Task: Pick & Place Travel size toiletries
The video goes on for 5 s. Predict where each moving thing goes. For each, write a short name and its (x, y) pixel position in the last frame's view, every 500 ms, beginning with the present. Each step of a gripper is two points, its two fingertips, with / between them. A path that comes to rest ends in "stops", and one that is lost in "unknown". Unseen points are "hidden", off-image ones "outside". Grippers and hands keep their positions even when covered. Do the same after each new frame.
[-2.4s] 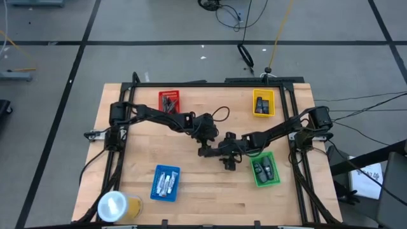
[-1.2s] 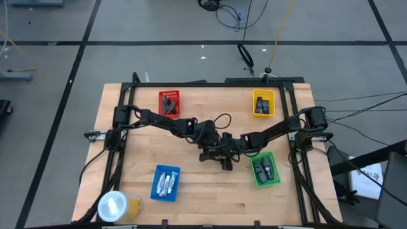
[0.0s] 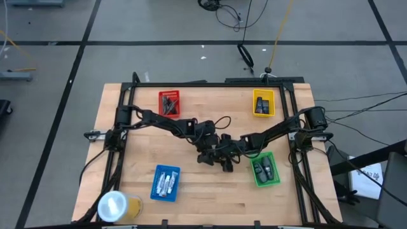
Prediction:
small black toiletry tube: (203, 157) (203, 156) (203, 156) (203, 155) (205, 146) (204, 141) (204, 139) (203, 137) (202, 136) hidden hidden
robot's left gripper: (213, 162)/(211, 171) (215, 164)/(213, 172) (215, 164)/(213, 172) (214, 155)/(213, 164) (214, 141)/(213, 153) (211, 135)/(211, 149) (212, 135)/(212, 148) (212, 137)/(212, 141) (210, 137)/(210, 137) (199, 117)/(199, 117) (170, 106)/(170, 106)
robot's right gripper: (220, 157)/(221, 147) (221, 157)/(221, 147) (221, 156)/(221, 150) (221, 155)/(221, 155) (218, 148)/(218, 148) (213, 144)/(213, 144) (210, 140)/(210, 140) (211, 141)/(211, 141) (210, 141)/(210, 139) (218, 139)/(220, 126) (227, 129)/(231, 115)

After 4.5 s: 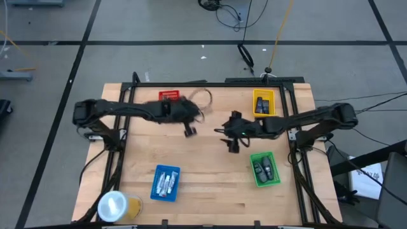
robot's left gripper: (199, 117)/(199, 117) (170, 106)/(170, 106) (170, 106)/(171, 106) (172, 109)/(174, 109) (172, 107)/(177, 109) (166, 104)/(170, 110) (157, 127)/(157, 134) (155, 144)/(153, 152) (153, 151)/(150, 159) stops
robot's right gripper: (218, 139)/(220, 126) (227, 129)/(231, 115) (226, 128)/(230, 115) (226, 128)/(230, 115) (226, 128)/(230, 115) (239, 125)/(243, 112) (254, 135)/(255, 122) (255, 138)/(255, 125) stops

